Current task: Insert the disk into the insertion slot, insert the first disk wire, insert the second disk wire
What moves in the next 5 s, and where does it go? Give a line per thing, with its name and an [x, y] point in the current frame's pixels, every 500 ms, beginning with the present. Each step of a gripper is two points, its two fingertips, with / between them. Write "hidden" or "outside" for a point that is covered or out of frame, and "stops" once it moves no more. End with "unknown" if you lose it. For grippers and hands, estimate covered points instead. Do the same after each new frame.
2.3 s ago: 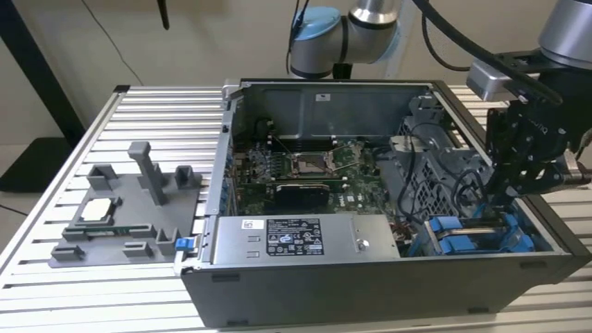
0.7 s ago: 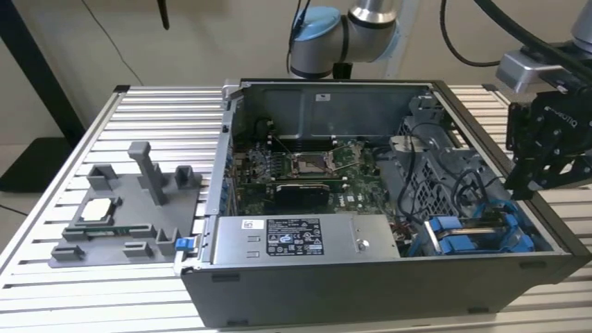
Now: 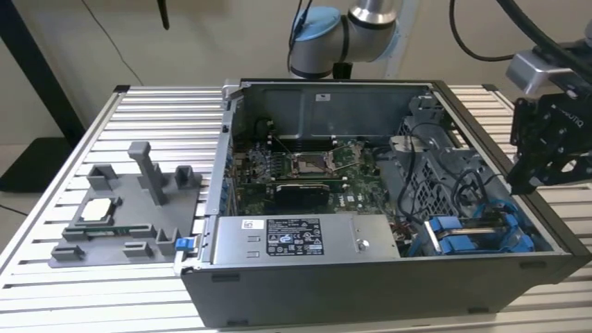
gripper: [507, 157]/[548, 208] [509, 157]/[549, 211] [508, 156]/[545, 210] [505, 153]/[540, 208] [515, 185]/[515, 185] [515, 185]/[515, 185] [516, 183]/[516, 183] [510, 154]/[546, 211] [511, 158]/[547, 216] [508, 162]/[543, 220] [508, 164]/[542, 221]

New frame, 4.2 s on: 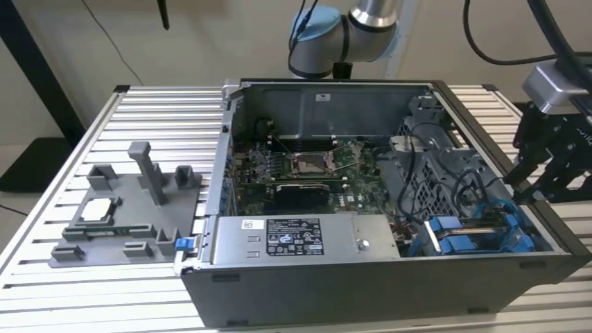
gripper: [509, 160]/[545, 218] [508, 163]/[543, 220] [508, 164]/[542, 221] [517, 194]/[517, 194] [517, 194]/[517, 194] [516, 194]/[516, 194] [516, 194]/[516, 194] [518, 192]/[518, 192] [516, 190]/[516, 190] [516, 184]/[516, 184] [514, 180]/[514, 180]

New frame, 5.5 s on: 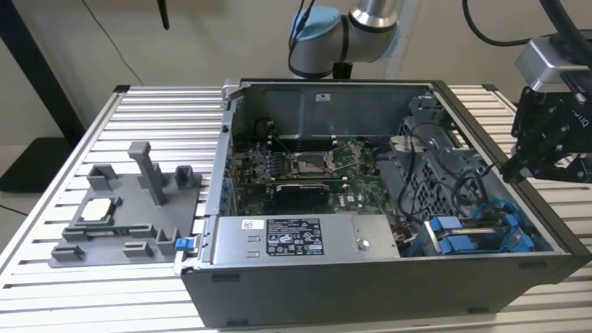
black disk cable: [484, 174] [479, 173] [474, 172] [468, 173] [462, 173] [455, 174] [450, 174] [450, 177] [450, 179] [451, 182] [455, 186]
gripper: [511, 177]/[511, 177] [506, 175]/[506, 175] [499, 174]/[499, 174] [492, 174]/[492, 174] [483, 174]/[483, 174] [471, 175]/[471, 175] [464, 178]/[464, 178] [463, 184]/[463, 184] [464, 191]/[464, 191] [468, 197]/[468, 197] [473, 201]/[473, 201]

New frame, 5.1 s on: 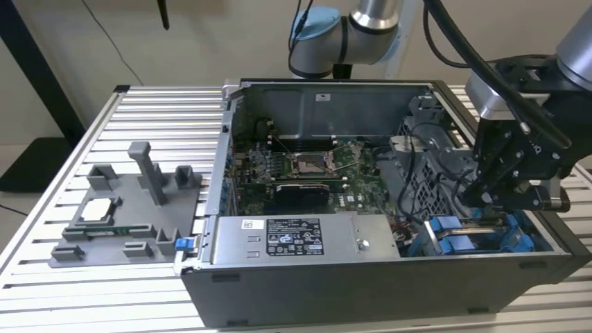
gripper: [474, 202]/[474, 202] [479, 207]/[479, 207] [478, 211]/[478, 211] [476, 214]/[476, 214] stops

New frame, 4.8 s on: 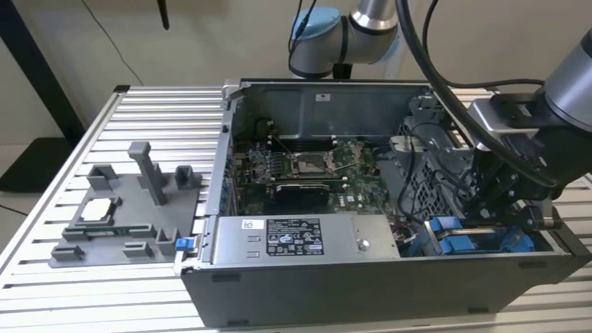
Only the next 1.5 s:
gripper: [474, 217]/[474, 217] [473, 218]/[473, 218] [466, 183]/[495, 244] [470, 177]/[500, 238]

